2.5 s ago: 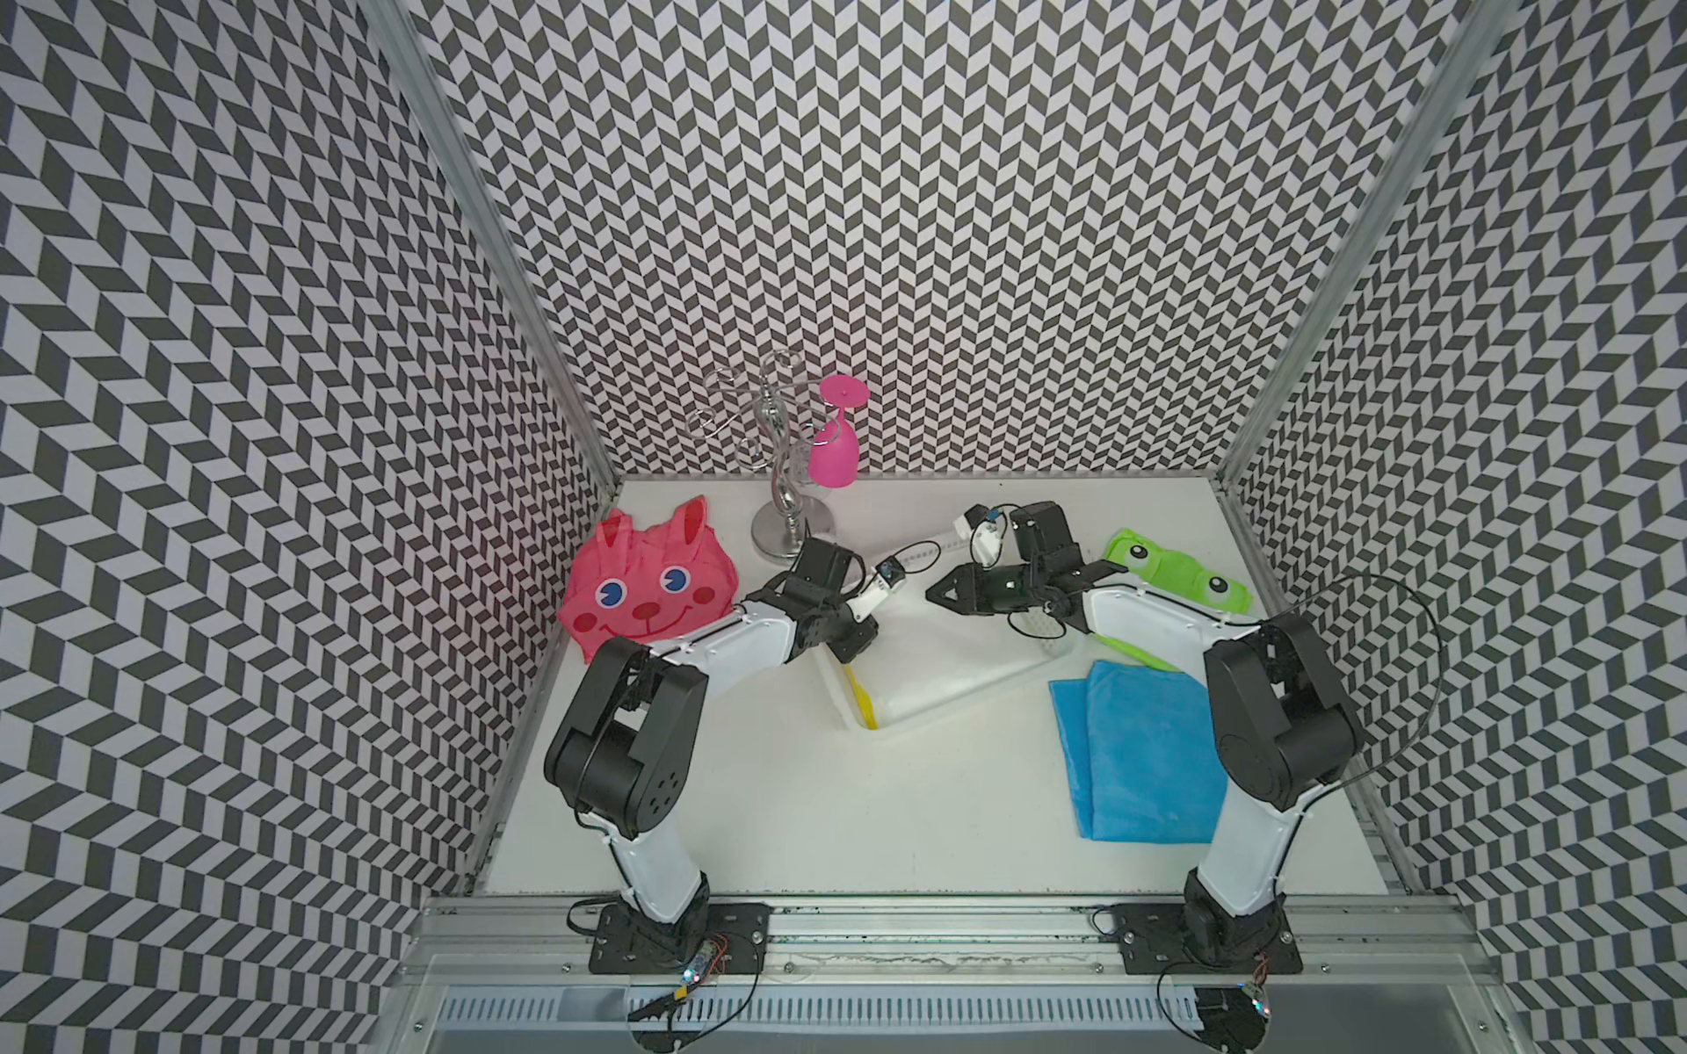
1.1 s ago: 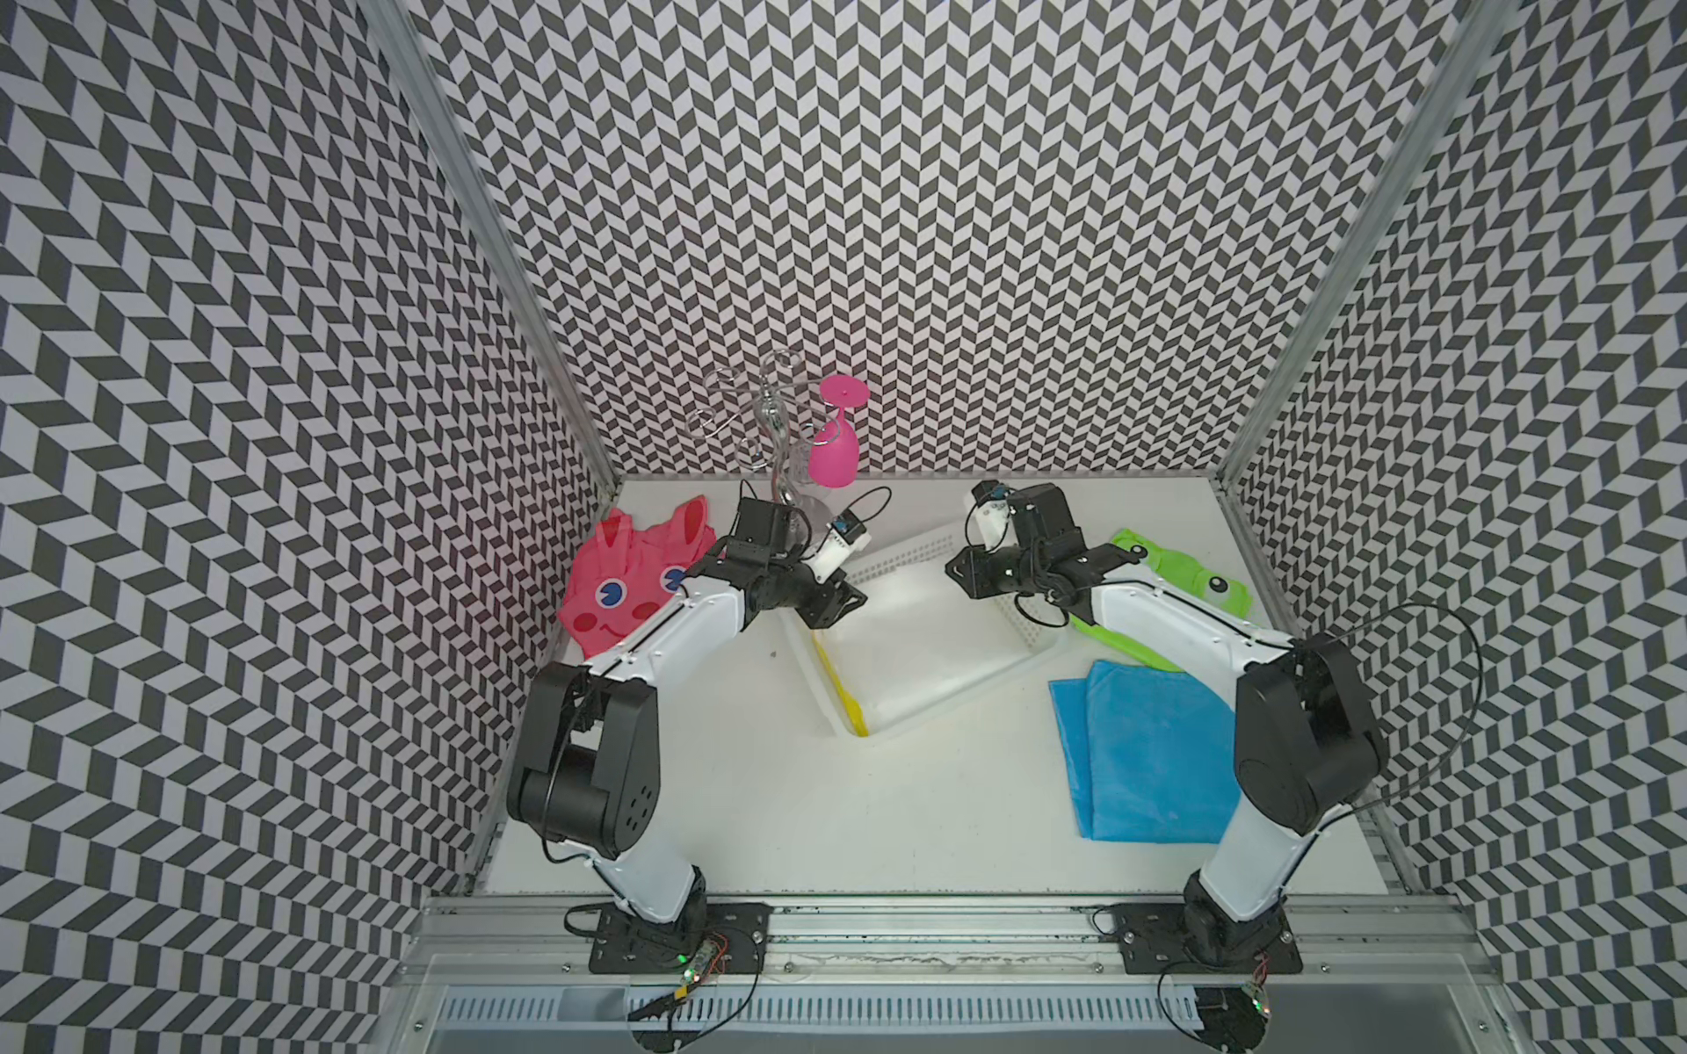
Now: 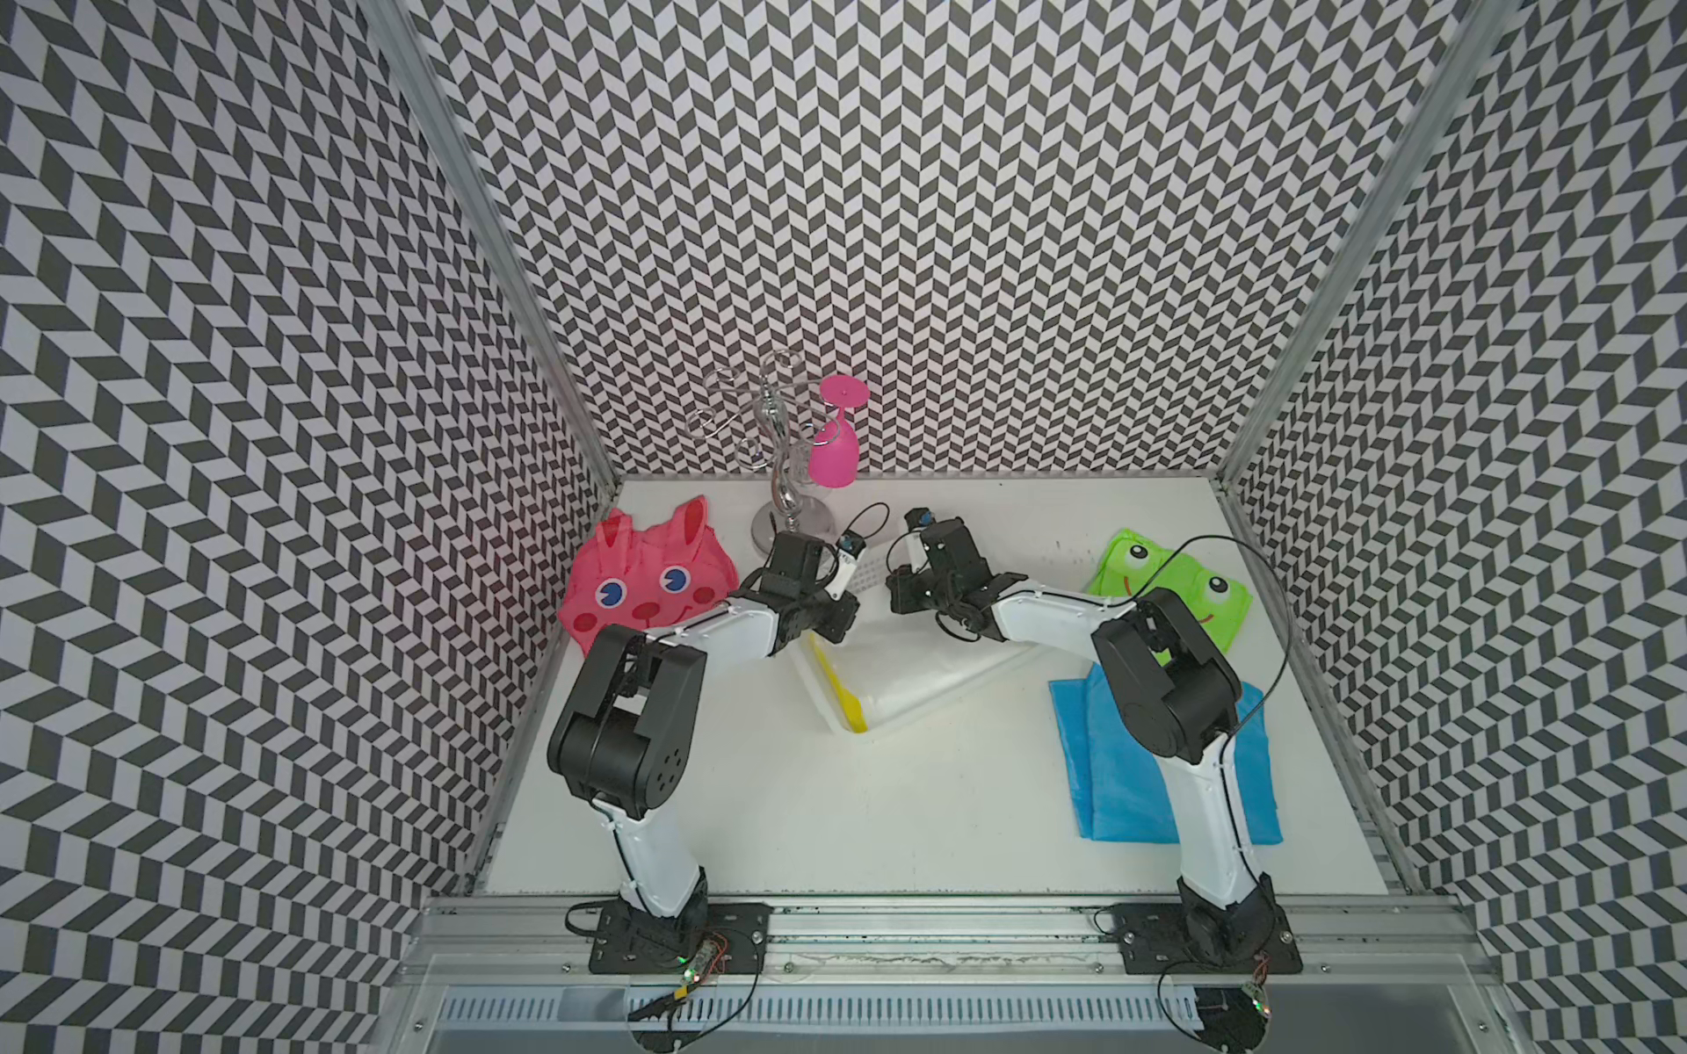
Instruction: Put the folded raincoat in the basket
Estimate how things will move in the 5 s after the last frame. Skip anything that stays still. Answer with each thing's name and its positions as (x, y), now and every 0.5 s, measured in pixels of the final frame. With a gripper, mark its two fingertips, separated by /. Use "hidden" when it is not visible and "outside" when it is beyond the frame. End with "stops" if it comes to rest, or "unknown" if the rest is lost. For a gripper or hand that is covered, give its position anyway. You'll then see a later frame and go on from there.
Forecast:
robot's left gripper: (842, 598)/(855, 606) (838, 605)/(856, 616) (879, 600)/(896, 616) (869, 632)/(886, 648) (866, 630)/(883, 643) (862, 626)/(879, 637) (864, 628)/(880, 638) (858, 615)/(880, 629) (848, 570)/(876, 596) (901, 644)/(920, 698) (917, 670)/(928, 701)
robot's right gripper: (891, 578)/(893, 578) (889, 583)/(897, 582) (952, 597)/(961, 596) (962, 664)/(966, 662) (940, 663)/(947, 659) (889, 711)/(890, 710) (881, 715)/(883, 711) (910, 663)/(923, 649) (1031, 629)/(1100, 627) (1088, 670)/(1131, 688) (1214, 647)/(1259, 693)

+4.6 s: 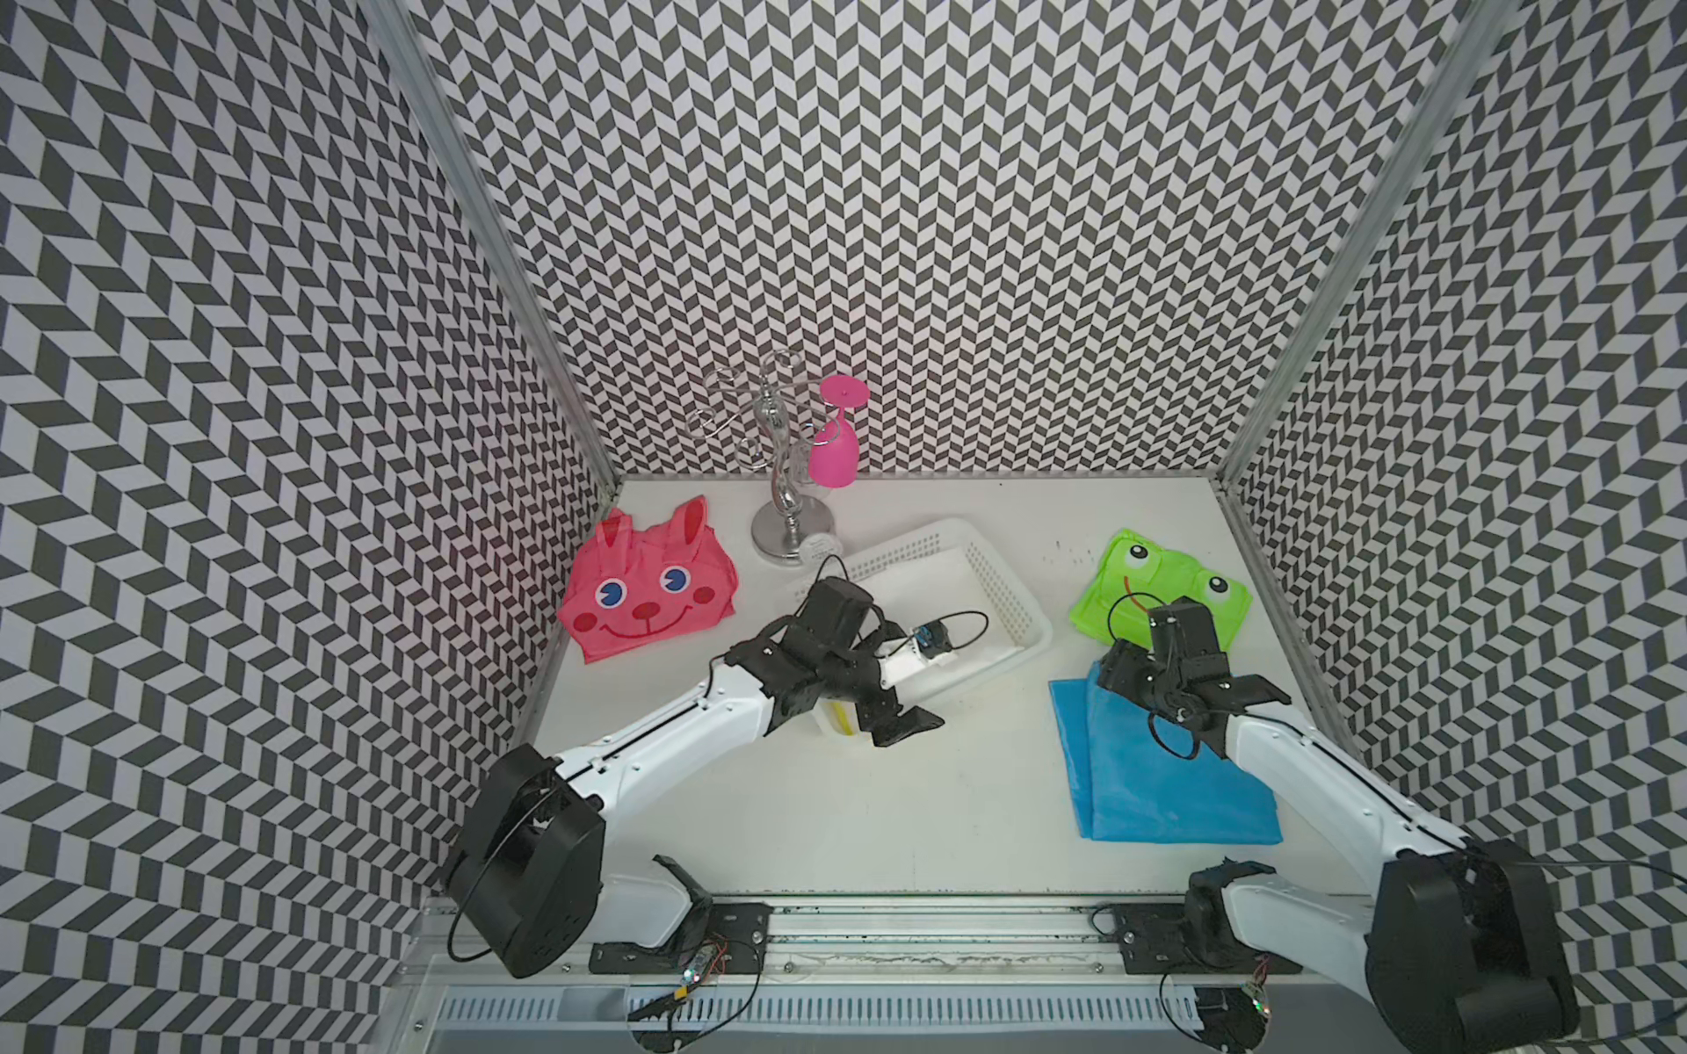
white plastic basket: (923, 622) (904, 606) (883, 603) (838, 598) (814, 606) stops
folded white raincoat: (925, 627) (907, 614) (886, 611) (843, 603) (819, 609) stops
folded blue raincoat: (1163, 754) (1163, 754) (1163, 754) (1163, 754) (1151, 765) (1147, 769) (1147, 769) (1147, 769) (1152, 769) (1120, 788) (1057, 798)
robot's left gripper: (921, 657)/(939, 720) (903, 669)/(913, 697) (831, 680)/(841, 704) (780, 681)/(789, 699) (755, 701)/(763, 726) (805, 683)/(810, 739) (1017, 664)/(1023, 734) (1075, 673)/(1093, 728) (1081, 697)/(1090, 721) (1040, 730)/(1040, 731) (987, 734)/(987, 735)
robot's right gripper: (1105, 661)/(1150, 684) (1211, 651)/(1257, 696) (1231, 666)/(1280, 717) (1210, 670)/(1253, 711) (1160, 671)/(1201, 703) (1174, 665)/(1222, 706) (1200, 662)/(1247, 710) (1222, 691)/(1264, 744) (1222, 669)/(1264, 720) (1171, 662)/(1207, 700) (1091, 686)/(1123, 707)

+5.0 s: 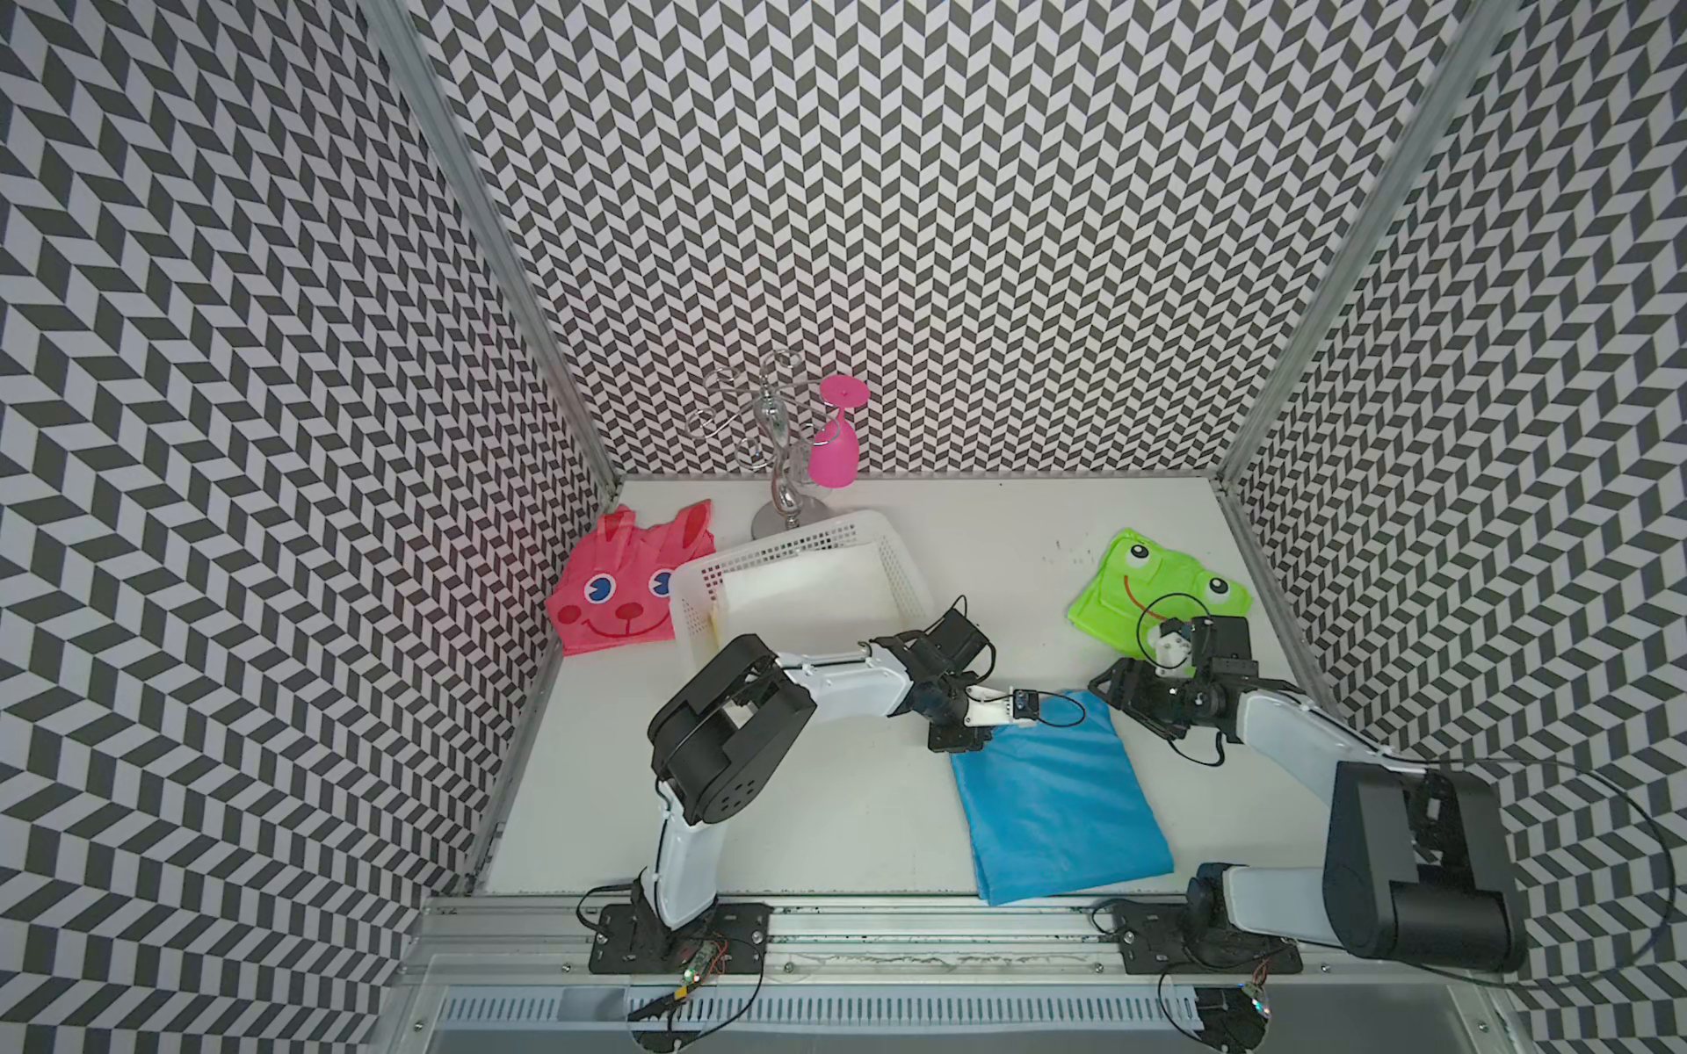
folded blue raincoat: (1057, 798) (1031, 796) (1012, 790) (1012, 790) (1012, 792) (1012, 794) (1019, 788) (1015, 758) (967, 717) (939, 732) (904, 701)
robot's left gripper: (987, 734)/(987, 735) (968, 726)/(968, 727) (967, 712)/(966, 713) (974, 637)/(979, 698) (966, 686)/(970, 744) (952, 700)/(962, 745) (971, 729)/(971, 731) (981, 702)/(981, 705) (941, 676)/(941, 680) (911, 684)/(911, 689) (864, 637)/(863, 642)
robot's right gripper: (1091, 686)/(1123, 707) (1050, 694)/(1071, 703) (1054, 696)/(1055, 696) (1051, 692)/(1059, 694) (1048, 716)/(1092, 734) (1051, 724)/(1064, 729) (1059, 709)/(1061, 709) (1055, 679)/(1056, 679) (1028, 682)/(1051, 655) (998, 738)/(1002, 681) (952, 681)/(951, 677)

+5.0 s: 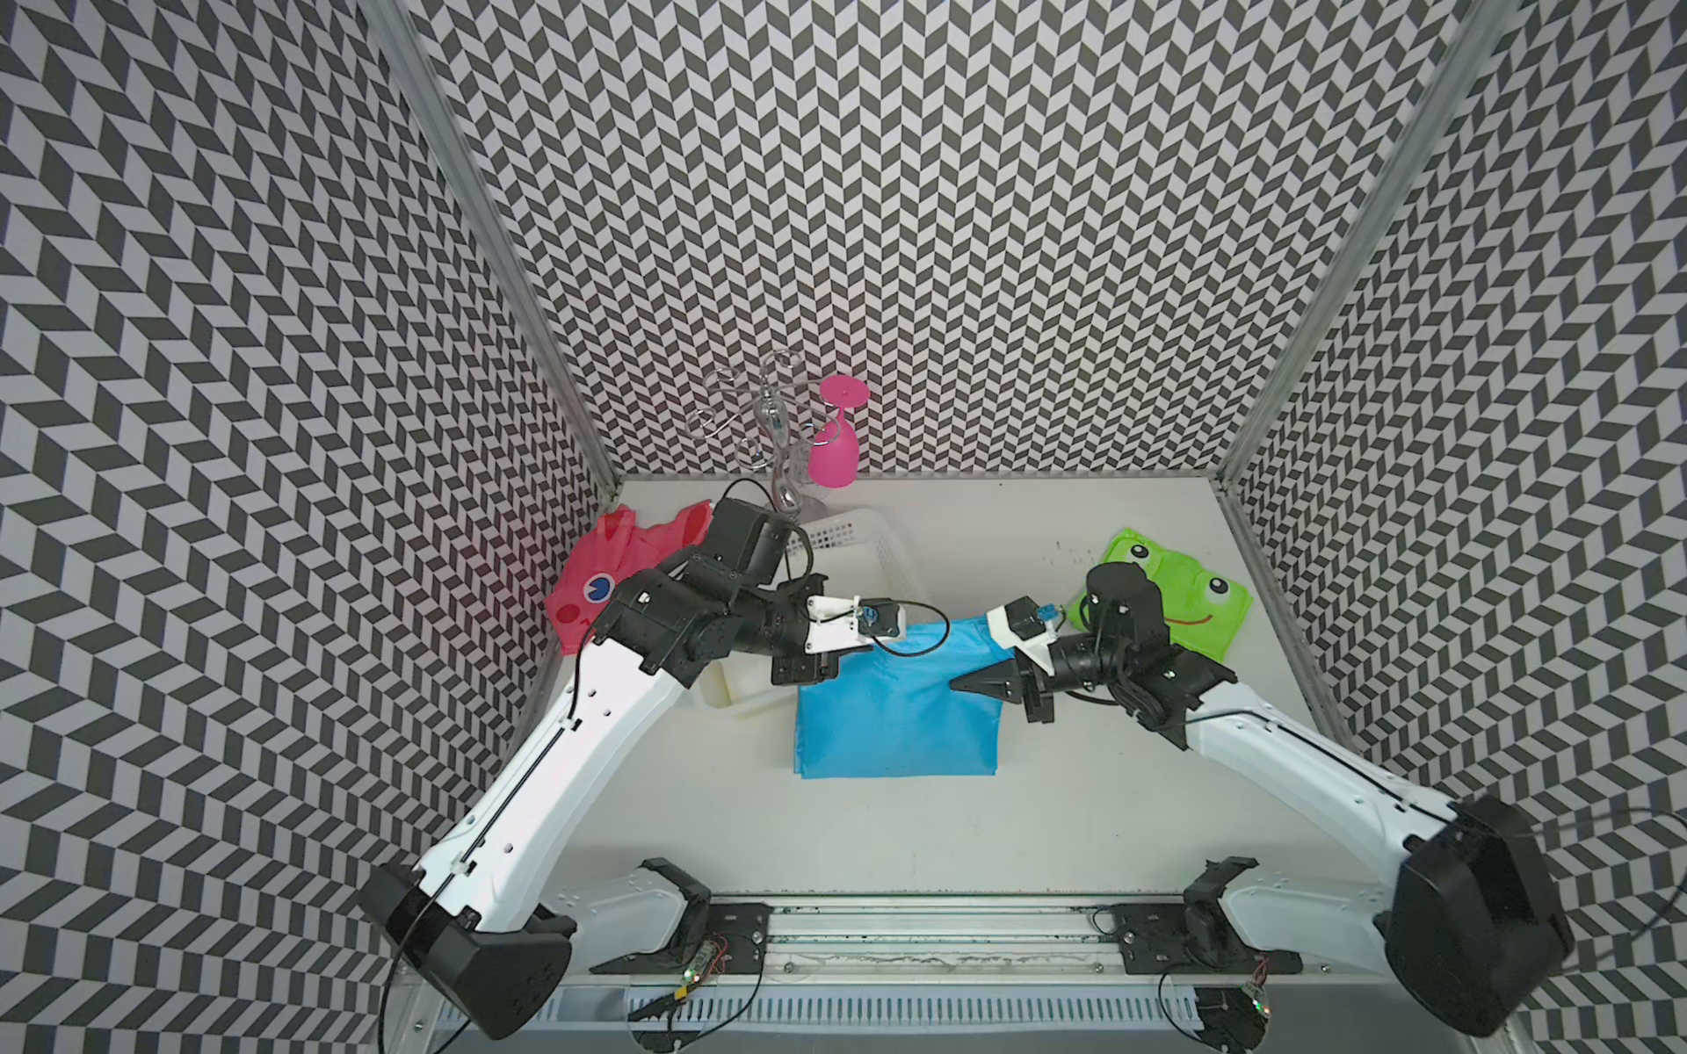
white plastic basket: (799, 606) (799, 606) (799, 609) (799, 609) (810, 604) (814, 603) (830, 621) (843, 644) stops
folded blue raincoat: (904, 701) (825, 627) (804, 609) (804, 601) (817, 603) (820, 608) (836, 621) (850, 647) stops
robot's left gripper: (864, 637)/(863, 642) (774, 565)/(775, 569) (764, 553)/(765, 556) (731, 546)/(748, 570) (770, 554)/(788, 580) (784, 581)/(804, 606) (819, 616)/(836, 646) (816, 616)/(833, 648) (780, 602)/(807, 630) (746, 561)/(783, 589) (647, 562)/(711, 576)
robot's right gripper: (952, 681)/(951, 677) (861, 586)/(862, 584) (840, 572)/(842, 570) (841, 559)/(845, 555) (843, 565)/(865, 552) (847, 591)/(862, 585) (900, 593)/(931, 583) (919, 613)/(948, 603) (888, 681)/(904, 671) (878, 695)/(902, 678) (939, 627)/(975, 616)

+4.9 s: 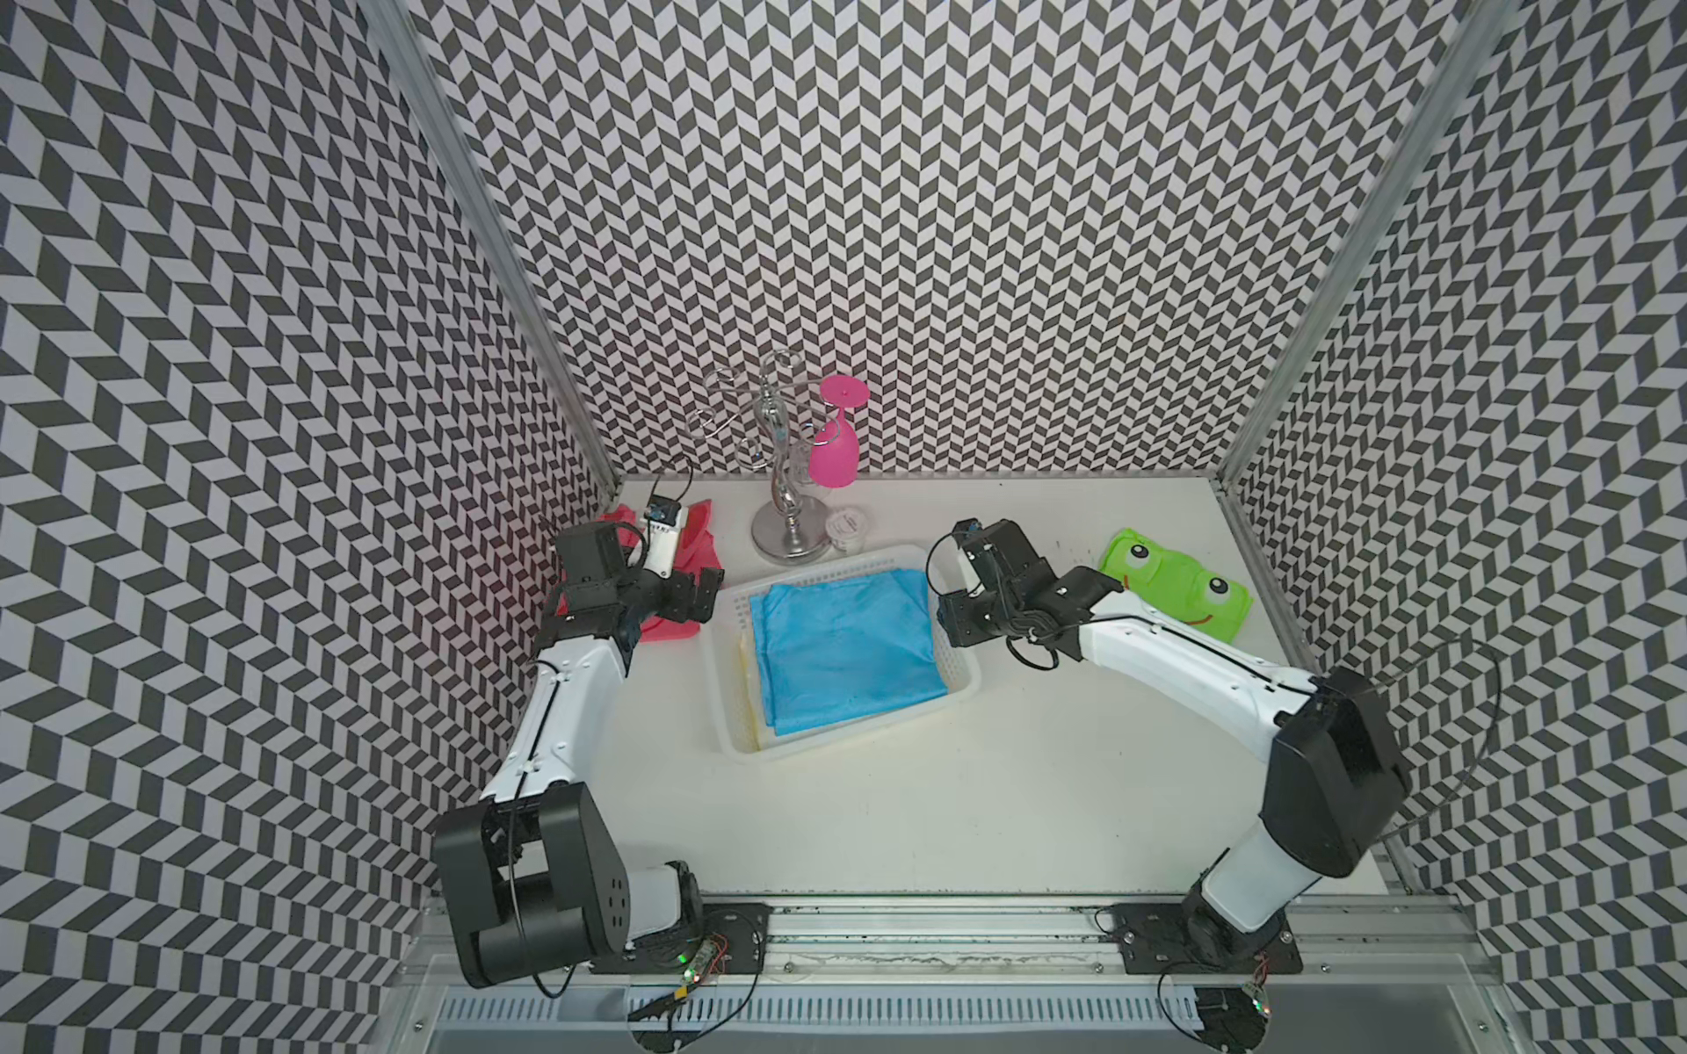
white plastic basket: (841, 648) (878, 643) (913, 637) (920, 619) (930, 601) (925, 567) stops
folded blue raincoat: (846, 651) (888, 645) (928, 639) (934, 622) (940, 604) (936, 567) stops
pink rabbit-face raincoat: (633, 580) (634, 578) (635, 577) (635, 577) (639, 579) (725, 630) stops
robot's left gripper: (656, 557)/(719, 573) (635, 585)/(697, 593) (659, 601)/(713, 609) (688, 601)/(716, 606) (701, 619)/(702, 620) (770, 676)/(773, 677) (699, 626)/(735, 635) (615, 688)/(661, 685) (619, 684)/(662, 680) (621, 670)/(657, 667) (628, 668)/(653, 667)
robot's right gripper: (938, 617)/(975, 606) (990, 655)/(1007, 654) (1027, 677)/(1038, 680) (1020, 647)/(1029, 650) (1033, 636)/(1043, 639) (1026, 597)/(1038, 602) (1016, 580)/(1046, 581) (887, 744)/(892, 690) (774, 748)/(765, 701) (766, 727)/(765, 690) (758, 712)/(758, 709)

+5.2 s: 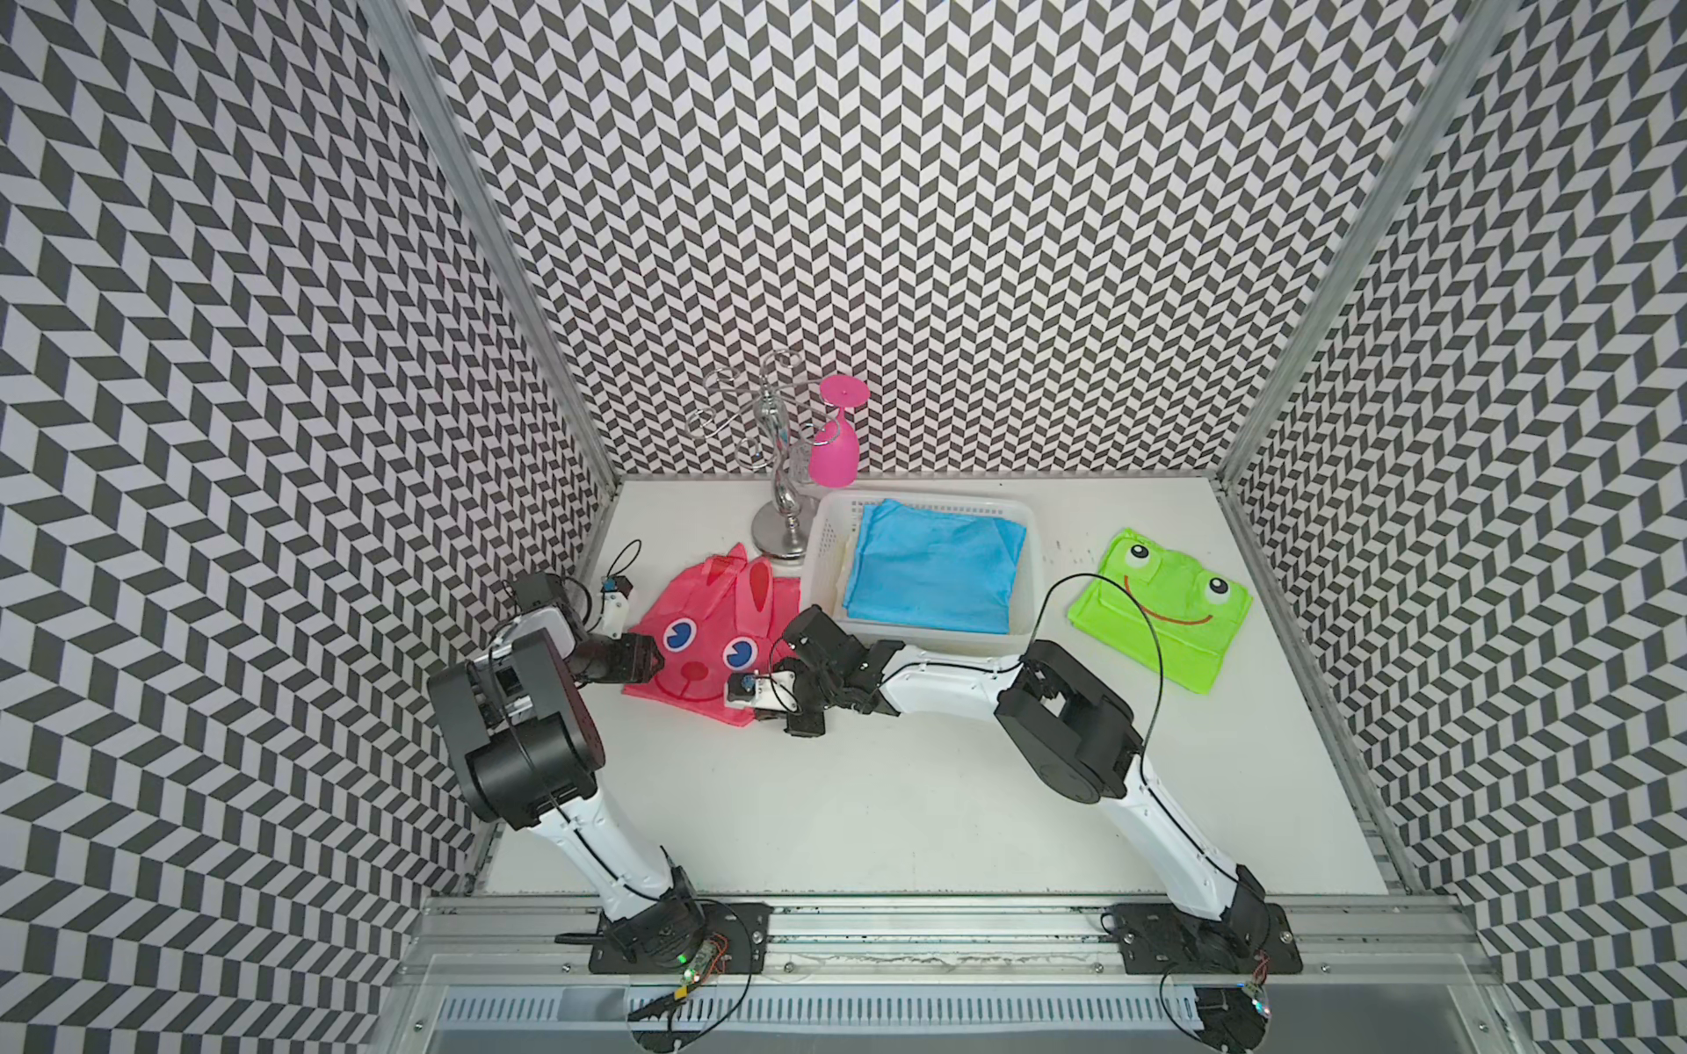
pink rabbit-face raincoat: (714, 638) (735, 706) (724, 680) (717, 659) (719, 650) (742, 635) (787, 603) (855, 527) (923, 428) (935, 417) (953, 483)
robot's left gripper: (623, 669)/(660, 668) (632, 669)/(672, 684) (685, 650)/(716, 708) (710, 683)/(730, 745) (706, 694)/(706, 695) (695, 638)/(695, 641) (737, 570)/(738, 574) (833, 492)/(834, 495) (891, 401)/(892, 405) (911, 413)/(912, 416) (931, 470)/(932, 473)
robot's right gripper: (758, 718)/(758, 716) (803, 769)/(803, 767) (762, 706)/(762, 704) (758, 673)/(759, 671) (757, 678)/(758, 676) (795, 692)/(798, 642) (843, 654)/(874, 571) (929, 576)/(976, 534) (988, 542)/(1026, 541) (1010, 557)/(1046, 562) (1015, 564)/(1048, 568)

